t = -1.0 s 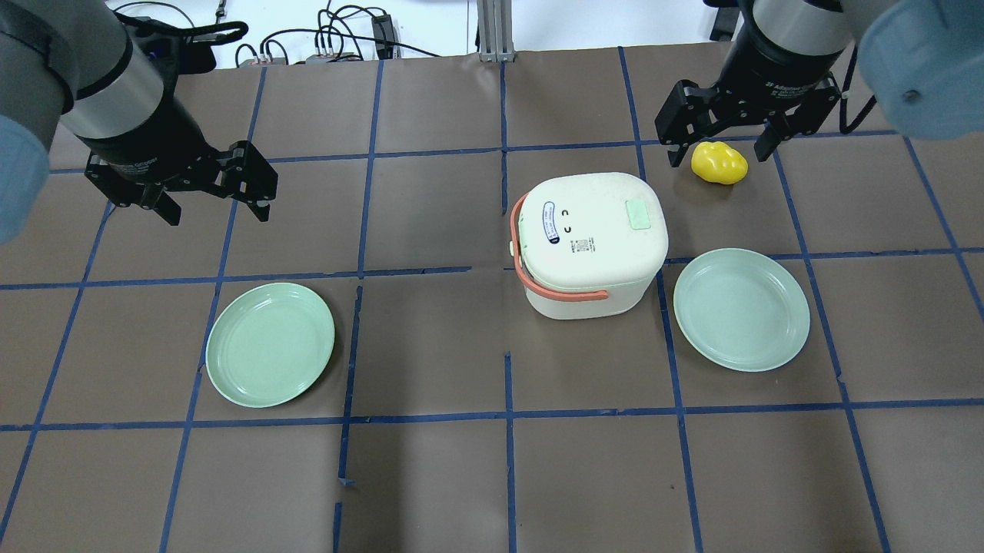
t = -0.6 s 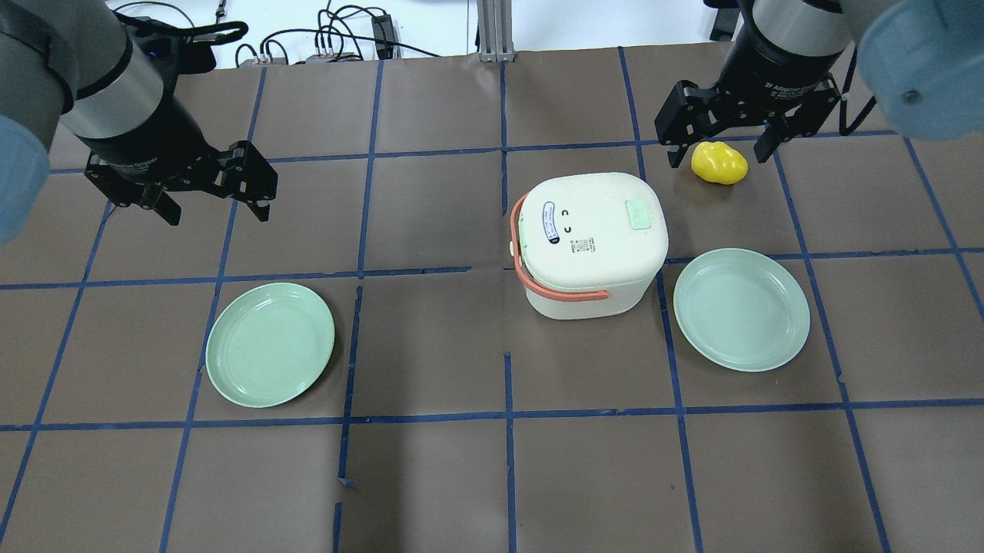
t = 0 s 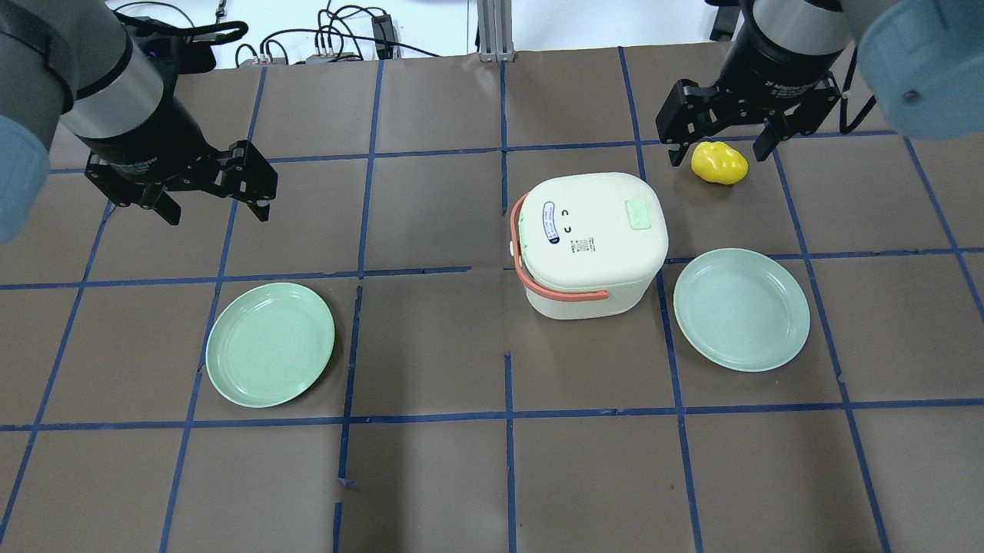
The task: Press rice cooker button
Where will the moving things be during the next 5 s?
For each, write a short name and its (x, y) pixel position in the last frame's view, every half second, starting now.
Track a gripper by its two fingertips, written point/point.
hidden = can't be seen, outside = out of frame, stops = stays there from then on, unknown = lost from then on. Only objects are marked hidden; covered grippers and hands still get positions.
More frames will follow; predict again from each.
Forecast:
robot's right gripper: (676, 159)/(756, 154) (695, 166)/(733, 163) (679, 168)/(723, 167) (654, 150)/(717, 149) (703, 153)/(707, 152) (700, 157)/(714, 154) (685, 155)/(708, 150) (684, 165)/(684, 165) (668, 204)/(668, 204) (647, 210)/(647, 210) (637, 211)/(637, 211)

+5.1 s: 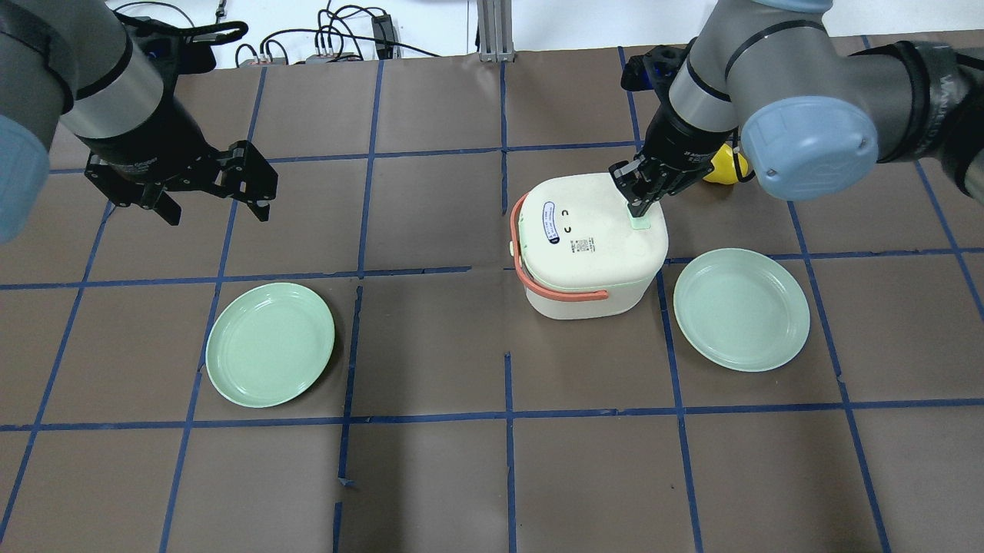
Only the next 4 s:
robot's right gripper: (636, 210)/(636, 210) (637, 210)/(637, 210) (638, 211)/(638, 211) (637, 213)/(637, 213) (638, 204)/(639, 204) (626, 187)/(660, 180) (642, 155)/(713, 144) (673, 138)/(754, 131) (681, 143)/(763, 140)

